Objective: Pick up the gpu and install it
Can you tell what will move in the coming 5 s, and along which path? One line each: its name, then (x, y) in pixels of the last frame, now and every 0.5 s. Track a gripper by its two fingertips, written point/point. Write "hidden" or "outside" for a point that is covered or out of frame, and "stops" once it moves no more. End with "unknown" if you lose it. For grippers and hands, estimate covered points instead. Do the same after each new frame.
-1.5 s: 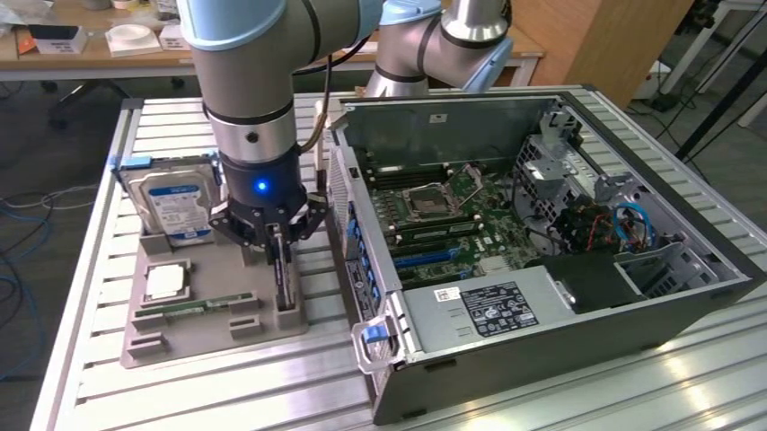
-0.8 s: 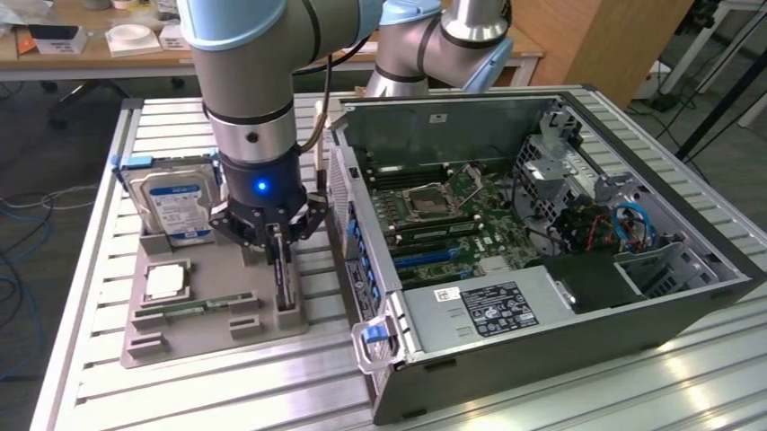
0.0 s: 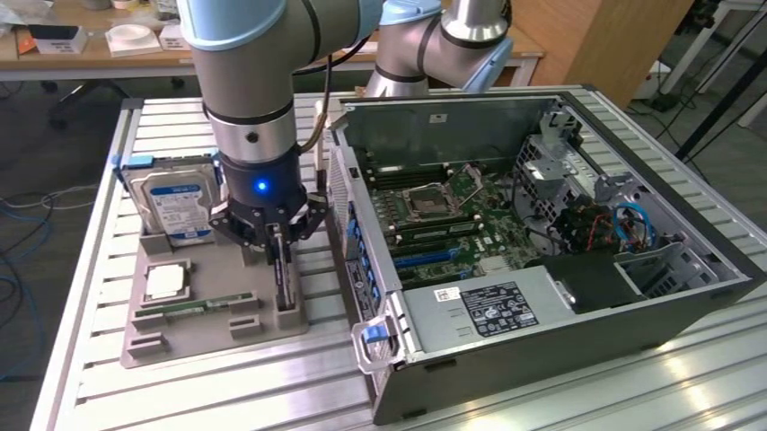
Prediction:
graphics card: (280, 262) (280, 262) (280, 262) (280, 262) (280, 261) (279, 257) (278, 251) (276, 243) (275, 234) (274, 225) (272, 212)
gripper: (286, 260)/(273, 262) (286, 260)/(273, 262) (286, 260)/(273, 262) (286, 260)/(273, 262) (286, 259)/(273, 260) (286, 254)/(272, 256) (285, 248)/(271, 250) (284, 241)/(270, 242) (283, 233)/(269, 235) (282, 223)/(268, 224) (281, 211)/(266, 213)

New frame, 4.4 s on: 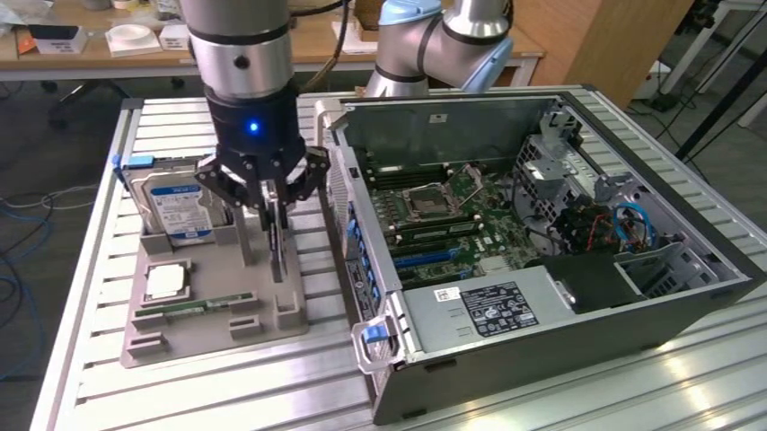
graphics card: (274, 227) (272, 215) (270, 200) (268, 183) (266, 166) (264, 148) (264, 147) (266, 147) (271, 146) (281, 145) (294, 145)
gripper: (283, 225)/(268, 226) (281, 214)/(266, 215) (280, 200)/(265, 201) (278, 185)/(262, 186) (277, 168)/(260, 170) (275, 151)/(258, 152) (275, 148)/(257, 149) (275, 148)/(258, 149) (279, 148)/(262, 149) (294, 147)/(277, 148) (302, 146)/(285, 147)

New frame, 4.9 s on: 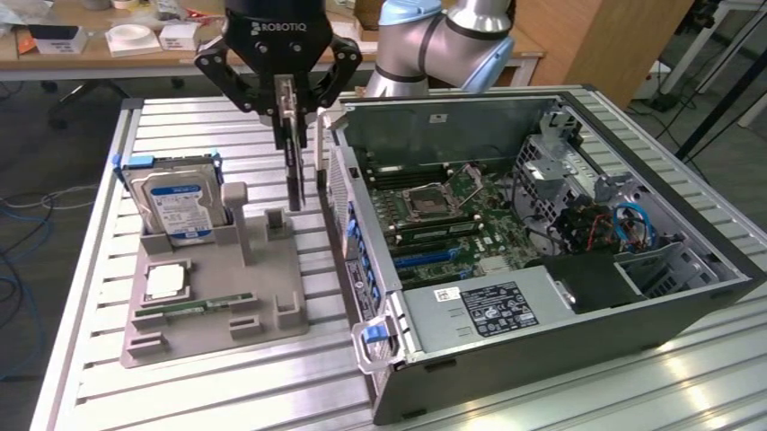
graphics card: (291, 145) (305, 144) (318, 143) (332, 142) (344, 142) (355, 141) (367, 140) (378, 139) (388, 138) (399, 138) (411, 137)
gripper: (300, 146)/(283, 147) (309, 145)/(293, 146) (322, 144)/(305, 145) (335, 143)/(319, 144) (349, 142)/(333, 143) (361, 141)/(345, 142) (369, 140)/(354, 141) (379, 139)/(364, 140) (389, 139)/(374, 140) (400, 138)/(385, 139) (412, 137)/(397, 138)

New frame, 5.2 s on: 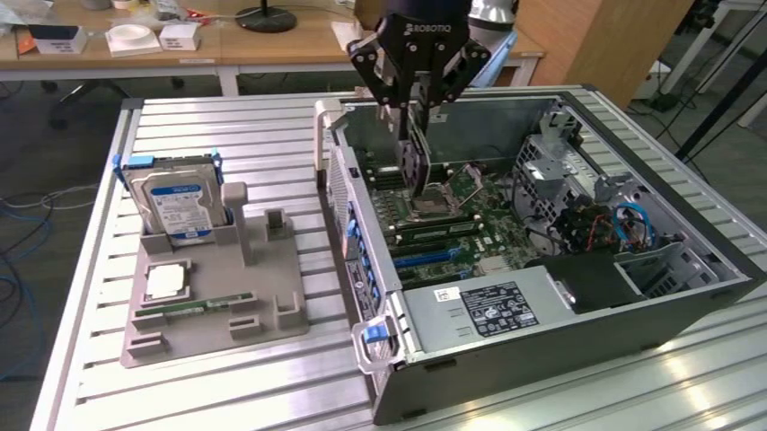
graphics card: (416, 136) (428, 136) (439, 136) (453, 134) (465, 134) (477, 133) (487, 132) stops
gripper: (416, 136)/(402, 137) (428, 135)/(414, 136) (440, 134)/(426, 135) (453, 133)/(439, 134) (467, 132)/(453, 133) (480, 131)/(467, 132) (491, 130)/(477, 131) stops

